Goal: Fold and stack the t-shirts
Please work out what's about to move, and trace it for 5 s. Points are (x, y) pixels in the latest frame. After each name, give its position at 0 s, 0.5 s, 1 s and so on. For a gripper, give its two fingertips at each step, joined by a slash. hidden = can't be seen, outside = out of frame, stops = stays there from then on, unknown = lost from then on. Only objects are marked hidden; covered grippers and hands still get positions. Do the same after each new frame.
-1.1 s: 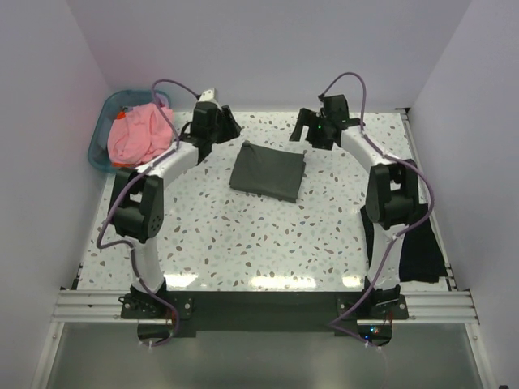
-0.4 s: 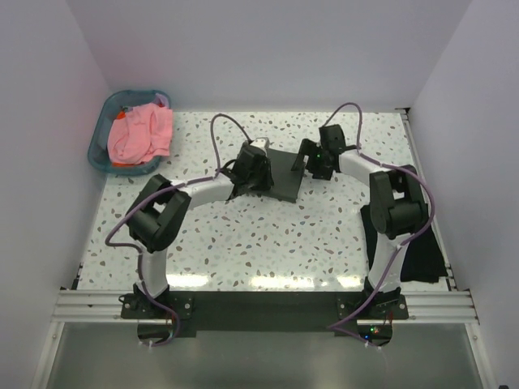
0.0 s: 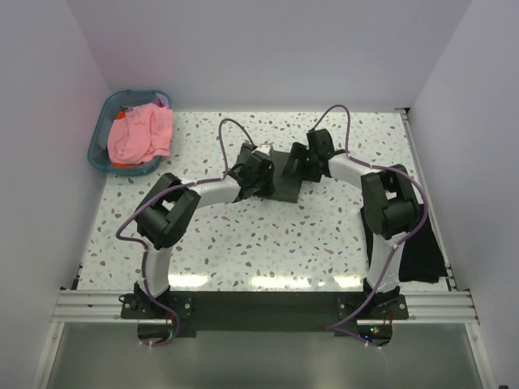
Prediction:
folded dark grey t-shirt: (268, 171) (270, 172) (276, 173) (306, 175) (346, 180) (380, 189) (398, 197) (399, 204) (400, 212) (400, 228) (400, 233)
robot's left gripper: (269, 189)/(273, 189) (270, 178)/(275, 178) (269, 148)/(275, 148) (261, 153)/(267, 153) (256, 158)/(262, 159) (261, 162)/(267, 163) (258, 167)/(263, 168) (255, 175)/(260, 176) (255, 182)/(260, 183) (256, 191)/(261, 192) (254, 191)/(261, 193)
robot's right gripper: (285, 172)/(303, 178) (295, 176)/(295, 176) (305, 177)/(305, 177) (338, 182)/(338, 182) (377, 186)/(377, 186) (411, 185)/(411, 186) (419, 190)/(419, 190) (422, 198)/(422, 198) (423, 213)/(423, 214) (417, 217)/(430, 240) (406, 203)/(428, 232)

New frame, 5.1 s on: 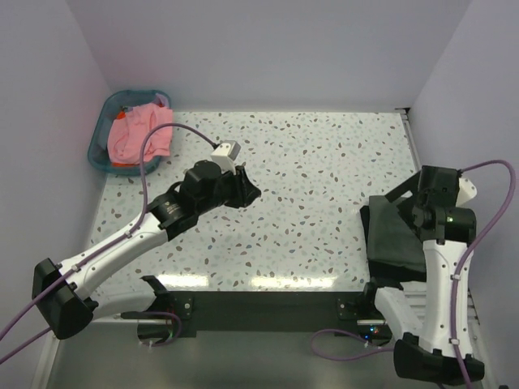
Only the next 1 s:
robot's left gripper: (253, 190)/(260, 191) (240, 183)/(249, 184) (214, 213)/(234, 214)
robot's right gripper: (393, 198)/(415, 225) (295, 187)/(324, 193) (274, 200)/(301, 200)

